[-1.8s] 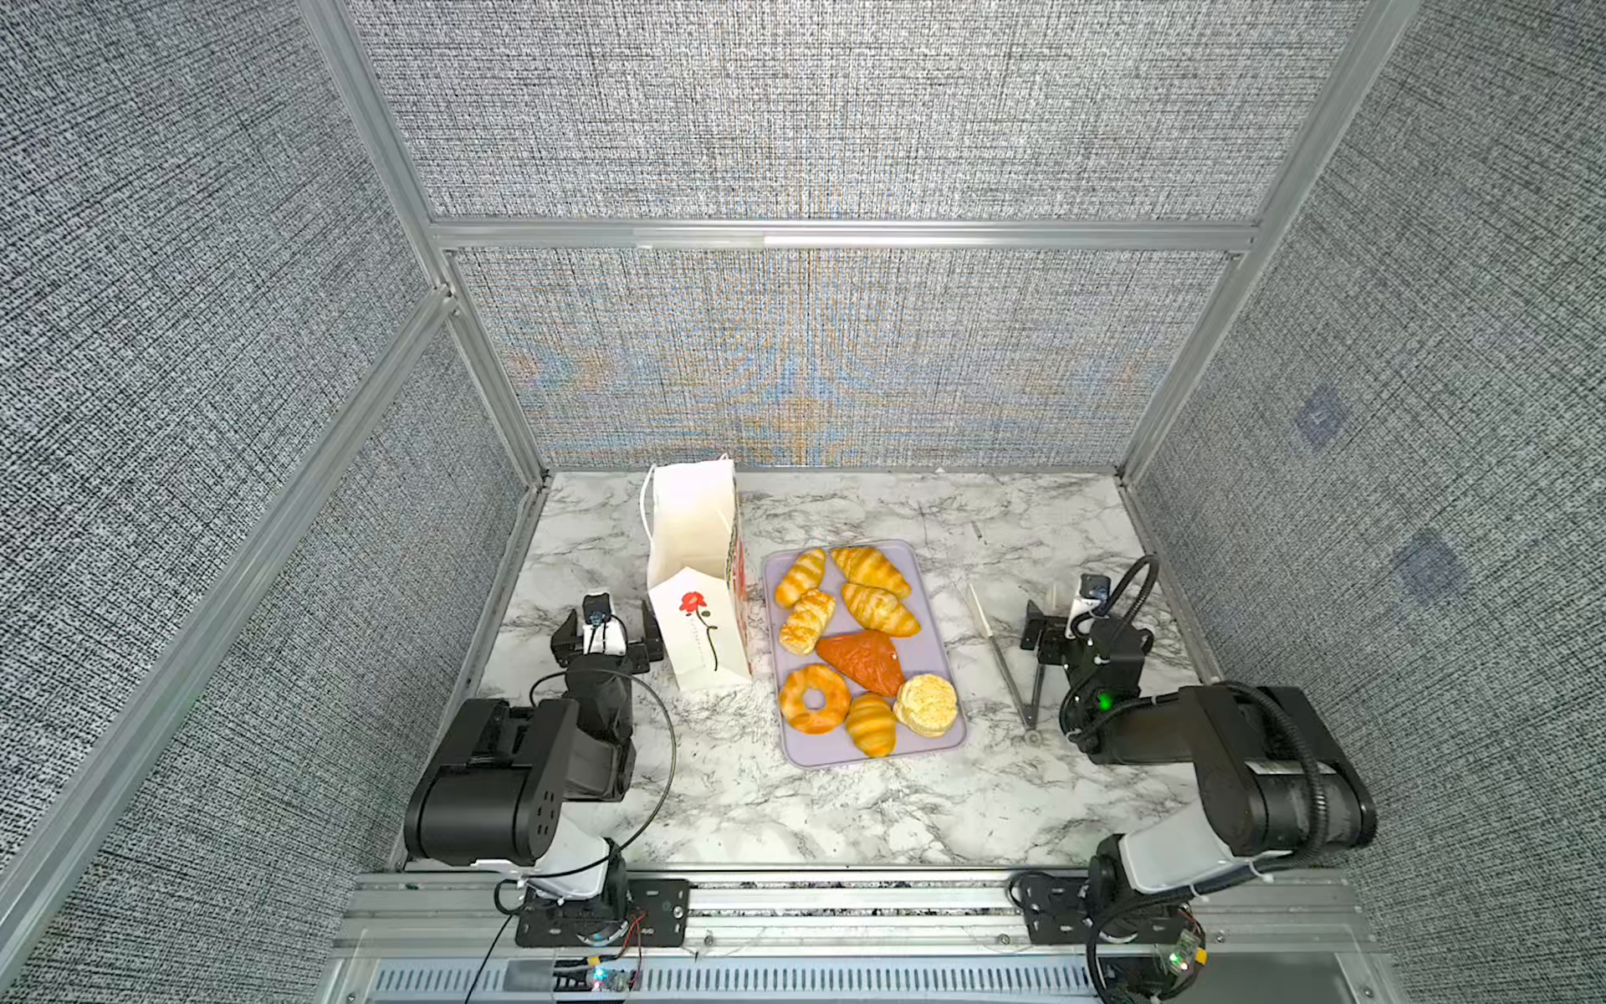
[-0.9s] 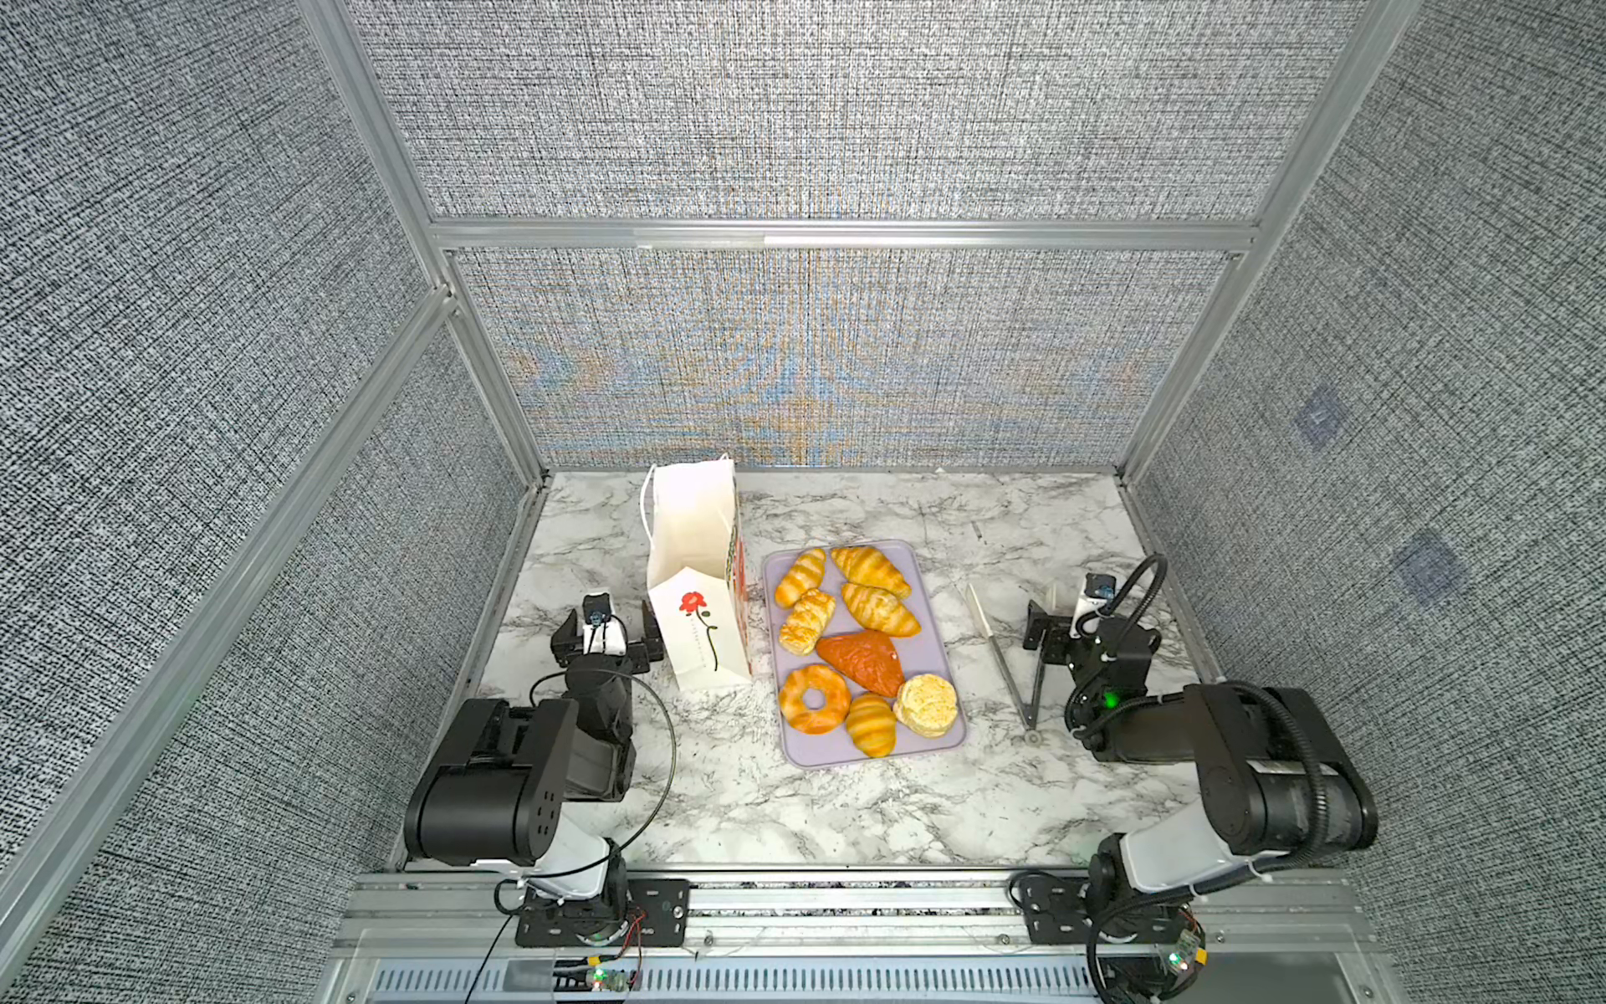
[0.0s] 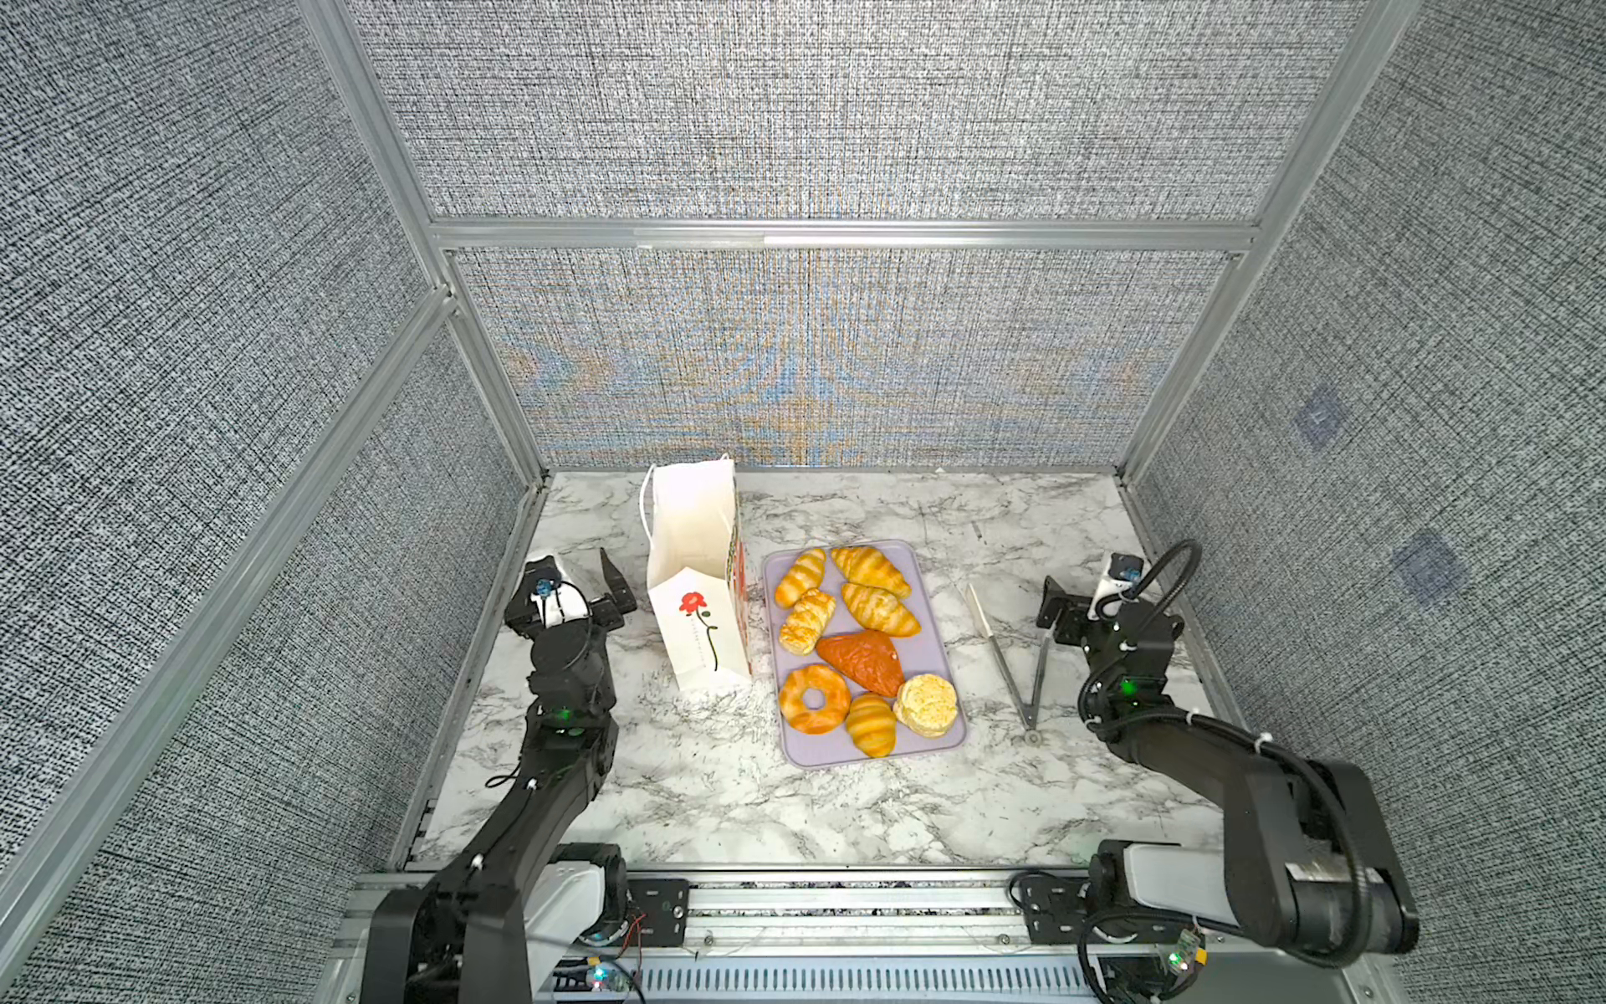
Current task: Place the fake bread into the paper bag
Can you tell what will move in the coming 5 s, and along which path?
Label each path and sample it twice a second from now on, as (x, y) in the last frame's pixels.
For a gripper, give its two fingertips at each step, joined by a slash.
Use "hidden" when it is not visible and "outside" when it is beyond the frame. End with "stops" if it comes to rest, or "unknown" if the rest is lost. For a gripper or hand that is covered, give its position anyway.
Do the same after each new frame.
white paper bag with rose: (698, 577) (698, 577) (698, 577) (698, 577) (697, 577) (696, 576) (695, 575) (687, 555) stops
left gripper: (527, 562)/(602, 547) (533, 548)/(611, 539) (545, 536)/(623, 532) (586, 529)/(651, 529) (615, 524)/(666, 526) (628, 522)/(663, 523) (642, 520)/(660, 520) (638, 501)/(653, 501) (636, 494)/(652, 494) (619, 495)/(654, 496) (602, 510)/(659, 512)
right gripper: (1049, 577)/(1122, 575) (1038, 595)/(1108, 592) (1030, 612)/(1097, 607) (1037, 620)/(1102, 615) (1042, 625)/(1105, 620) (1043, 626)/(1106, 621) (1044, 627)/(1107, 622) (1042, 636)/(1103, 631) (1040, 641)/(1095, 637) (1039, 644)/(1087, 641) (1035, 649)/(1078, 648)

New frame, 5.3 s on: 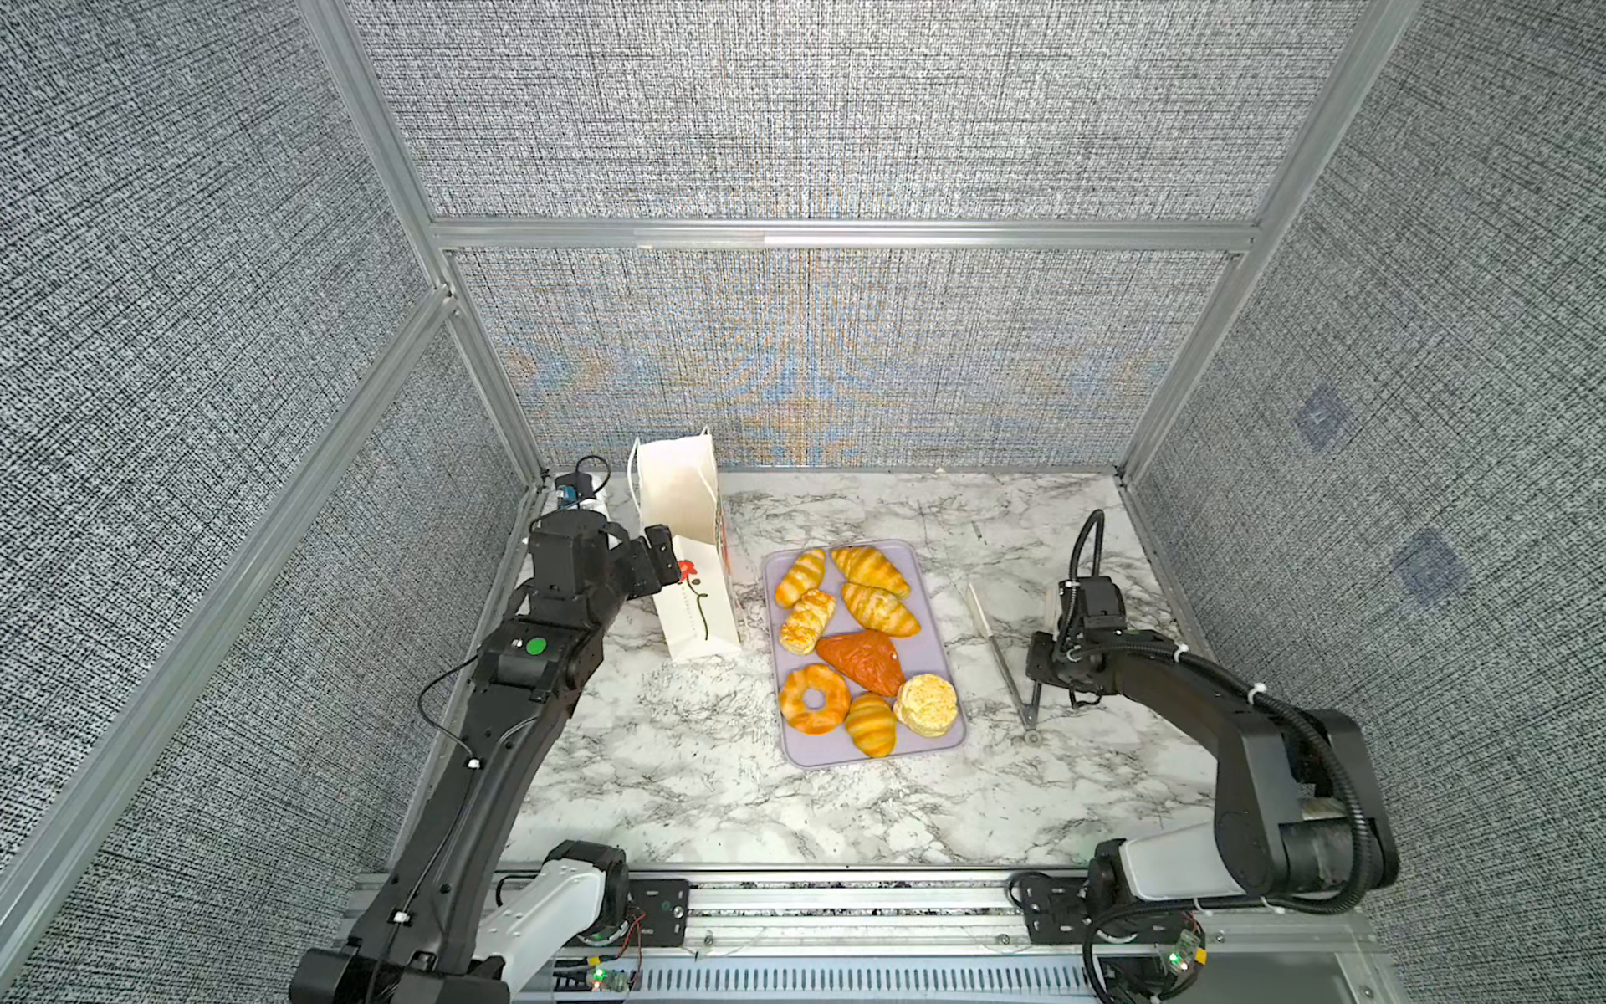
white-tipped metal tongs: (1016, 648) (1014, 650) (1017, 637) (1018, 595) (1005, 553) (964, 534) (940, 517) (926, 510) stops
left gripper: (597, 522)/(662, 525) (605, 530)/(667, 532) (628, 537)/(688, 537) (703, 551)/(758, 550) (797, 567)/(841, 562) (854, 563)/(893, 562) (881, 537)/(916, 554) (897, 505)/(929, 542) (921, 517)/(934, 539) (926, 518)/(934, 531) (929, 516)/(934, 525)
right gripper: (1031, 653)/(1072, 653) (1029, 653)/(1059, 653) (1035, 643)/(1052, 643) (1037, 607)/(1052, 607) (1020, 570)/(1035, 572) (977, 549)/(988, 555) (949, 535)/(958, 542) (931, 527)/(938, 535) stops

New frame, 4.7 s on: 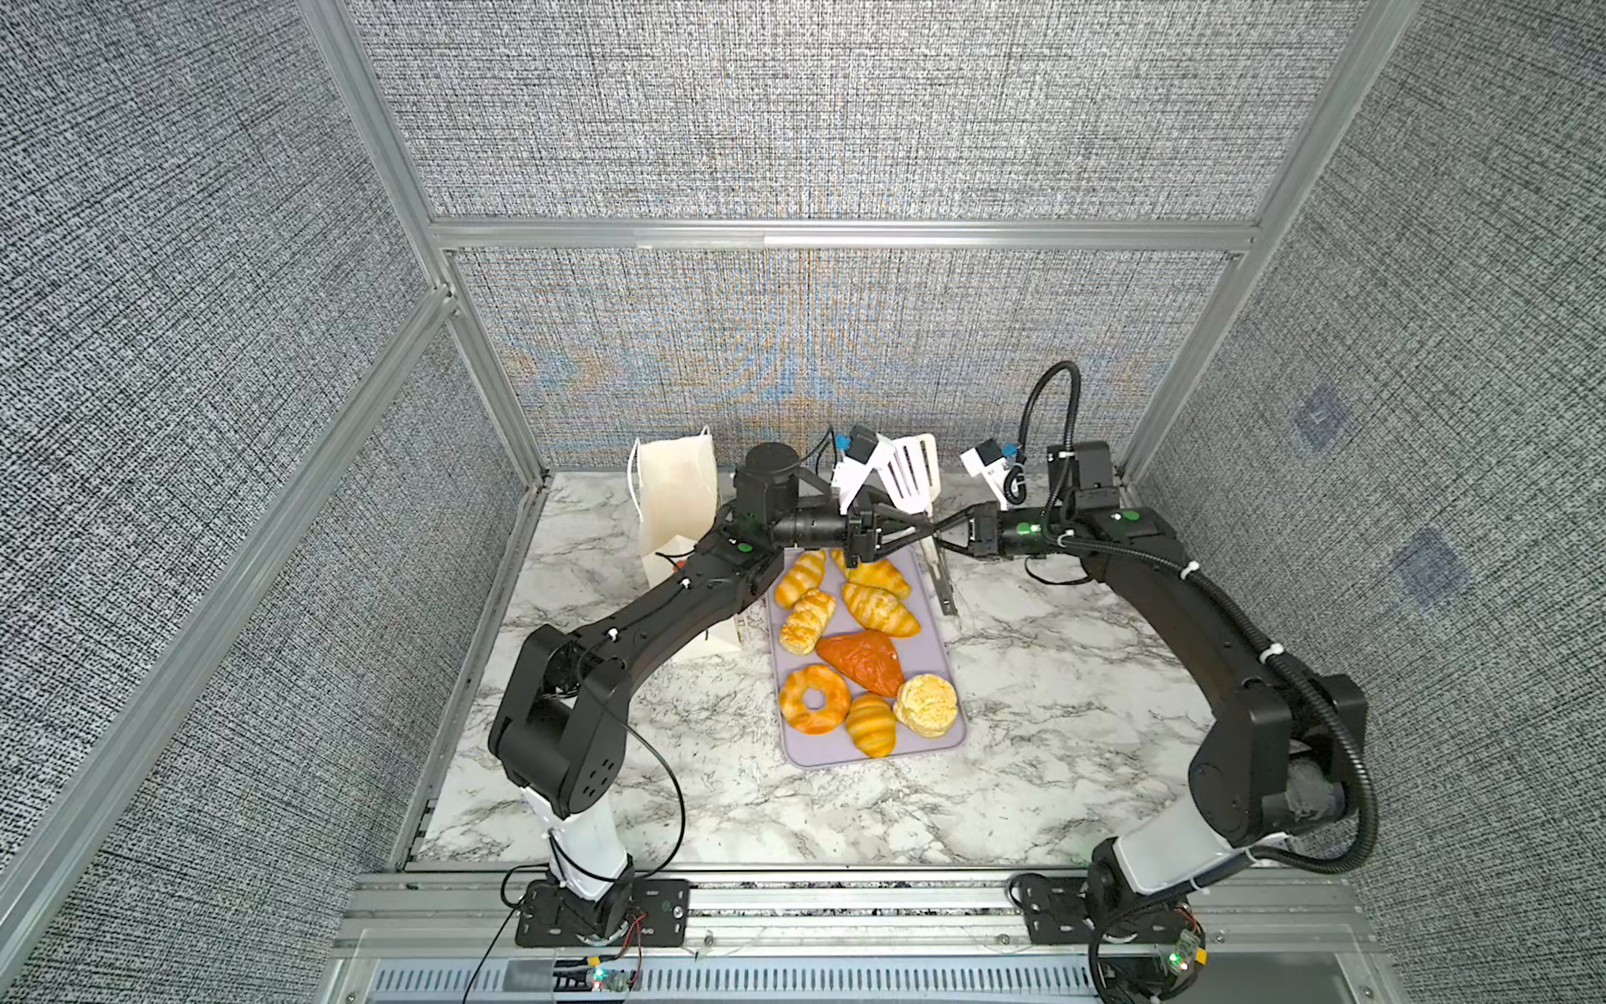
white-tipped metal tongs: (923, 510) (923, 510) (924, 507) (928, 503) (936, 505) (945, 508) (950, 508) (951, 508) (953, 514) (960, 520) (971, 545)
right gripper: (926, 527)/(934, 535) (931, 526)/(937, 535) (948, 525)/(953, 535) (972, 529)/(980, 537) (953, 539)/(974, 534) (934, 548)/(968, 531) (925, 551)/(966, 526) (923, 550)/(966, 523) (925, 553)/(966, 529) (934, 555)/(975, 535) (945, 576)/(990, 558)

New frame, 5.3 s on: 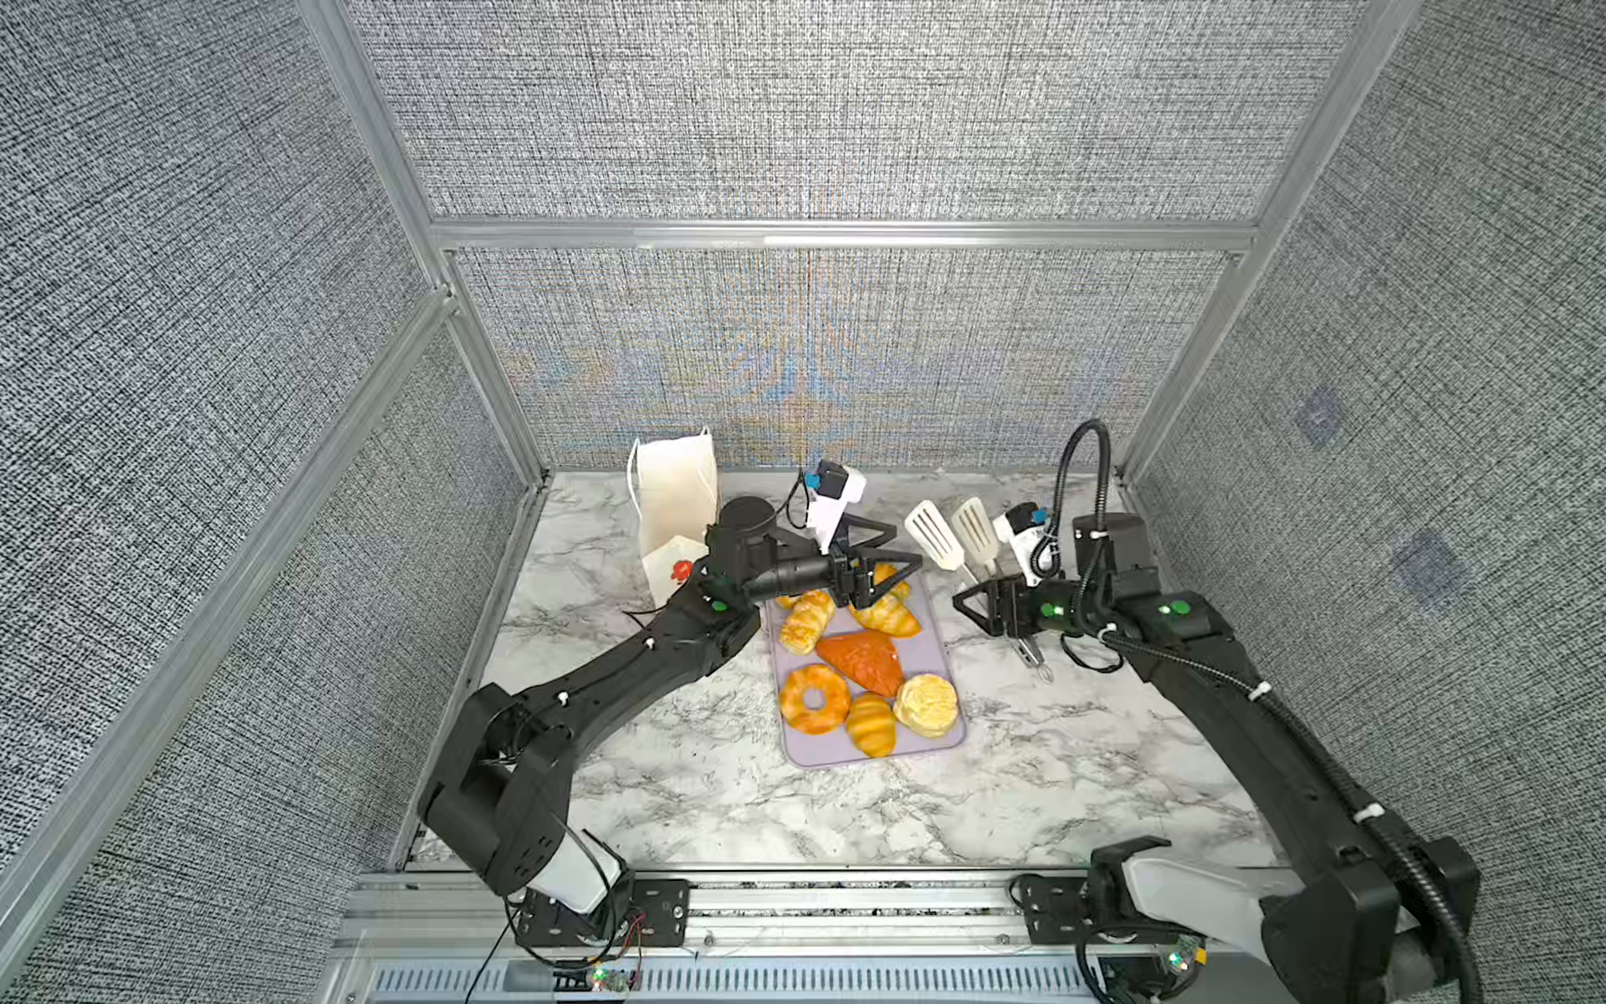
white-tipped metal tongs: (979, 567) (981, 610) (979, 632) (979, 665) (979, 695) (969, 730) (964, 741) stops
left gripper: (896, 530)/(923, 562) (856, 560)/(896, 590) (836, 590)/(878, 610) (813, 630)/(861, 637) (775, 650)/(826, 655) (763, 663)/(813, 665) (755, 673)/(805, 676) (752, 678)/(802, 681) stops
right gripper: (951, 597)/(999, 580) (959, 640)/(1004, 620) (961, 658)/(1004, 640) (961, 678)/(1004, 665) (964, 703)/(1004, 690) (954, 735)/(991, 718) (947, 748)/(985, 730) (943, 753)/(981, 735) stops

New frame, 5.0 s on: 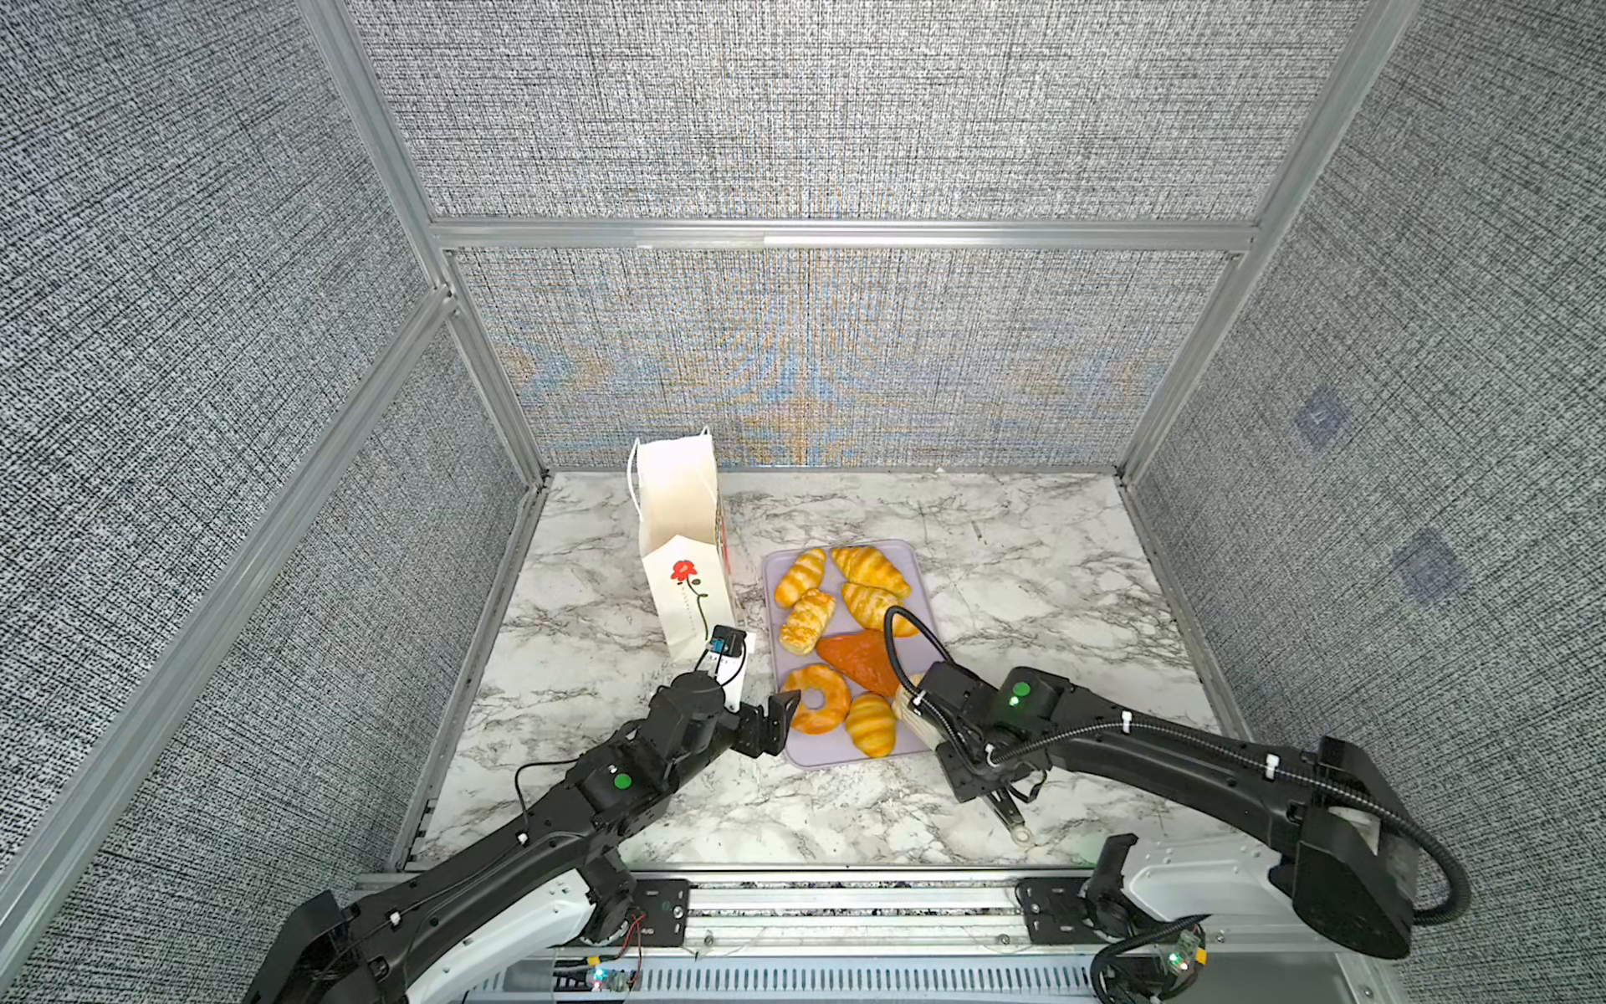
white-tipped metal tongs: (959, 745) (961, 737) (957, 721) (939, 695) (911, 667) (883, 638) (842, 610) (787, 568) (742, 547) stops
round pale yellow bun: (928, 700) (923, 691) (919, 674) (898, 648) (867, 622) (835, 595) (789, 560) (732, 525) (685, 499) stops
left gripper: (750, 688)/(800, 690) (747, 690)/(797, 691) (745, 686)/(796, 686) (744, 680)/(797, 679) (740, 670)/(794, 667) (733, 659)/(789, 654) (704, 642)/(762, 639) (658, 632)/(718, 627) (627, 630)/(690, 625) stops
right gripper: (941, 748)/(971, 730) (947, 740)/(974, 723) (946, 728)/(971, 711) (932, 710)/(957, 692) (908, 689)/(933, 672) (883, 669)/(908, 651) (840, 643)/(867, 623) (790, 613)/(817, 591) (742, 587)/(770, 564) (731, 578)/(760, 556) (723, 572)/(755, 548)

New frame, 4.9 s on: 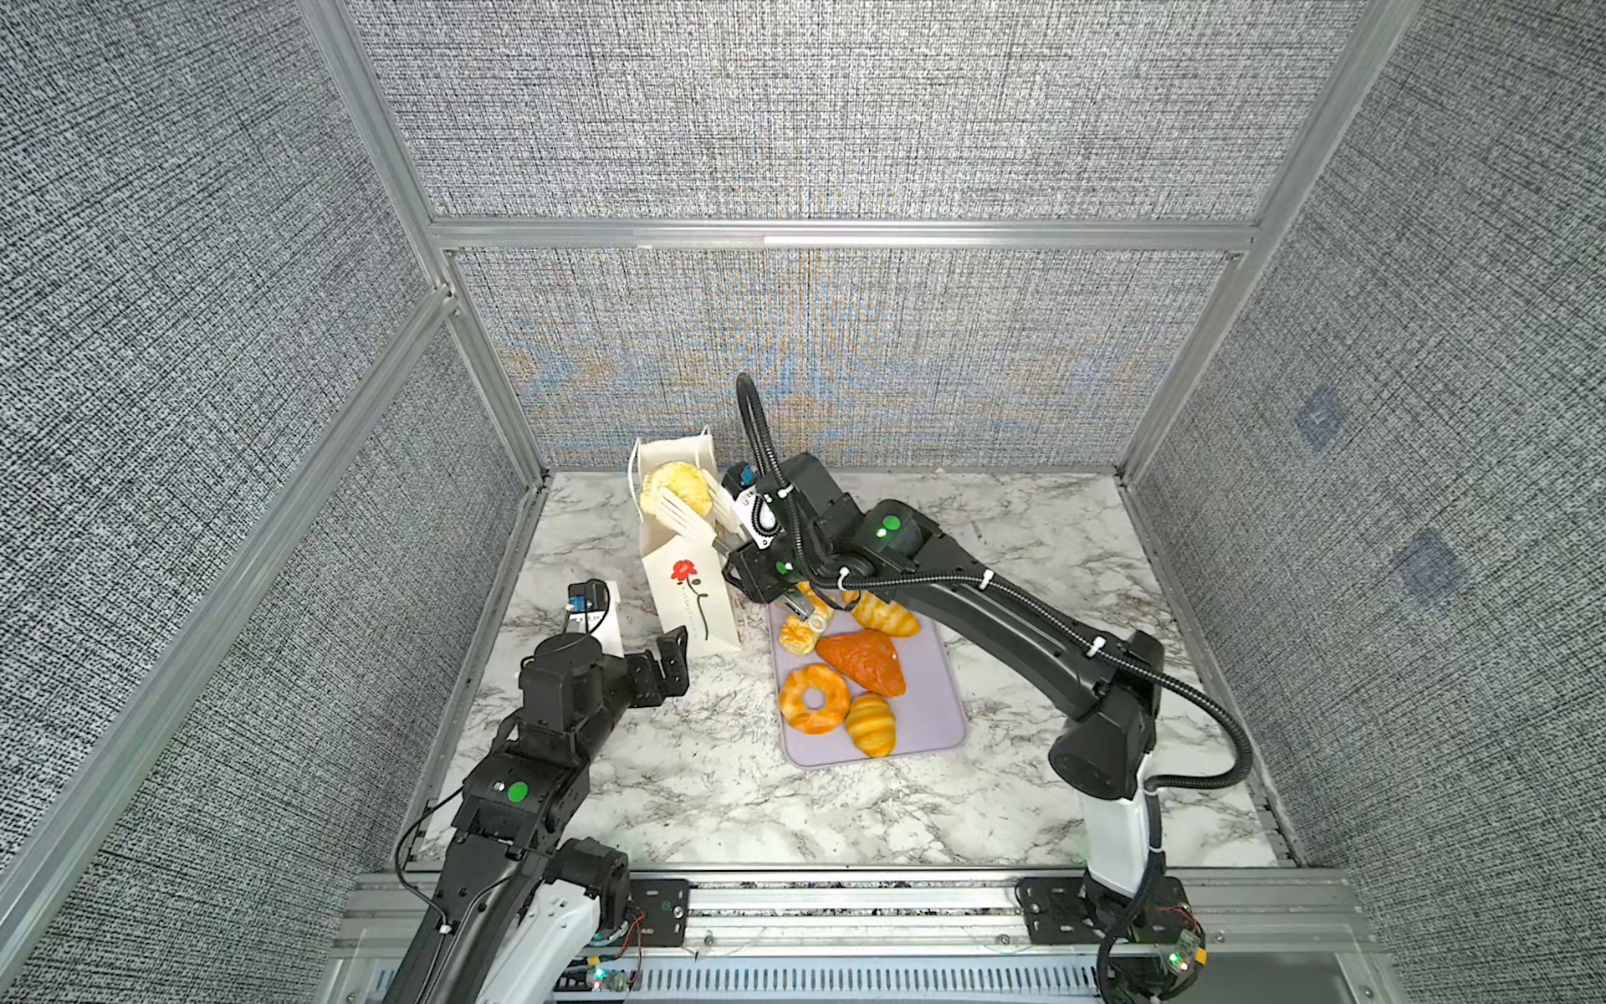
white-tipped metal tongs: (733, 540) (737, 548) (755, 555) (801, 575) (840, 616) (880, 656) (905, 703) (914, 749) (918, 773) (916, 773) (936, 761)
left gripper: (622, 630)/(685, 627) (628, 634)/(691, 632) (632, 642)/(697, 639) (644, 649)/(710, 647) (668, 658)/(732, 659) (691, 667)/(754, 671) (712, 683)/(773, 688) (741, 710)/(794, 712) (748, 721)/(798, 723) stops
right gripper: (723, 572)/(753, 550) (723, 574)/(762, 546) (736, 584)/(780, 555) (786, 610)/(828, 583) (827, 646)/(868, 621) (867, 683)/(908, 660) (892, 726)/(932, 704) (899, 766)/(939, 746) (900, 783)/(940, 763) (896, 778)/(934, 761) (916, 771)/(951, 753)

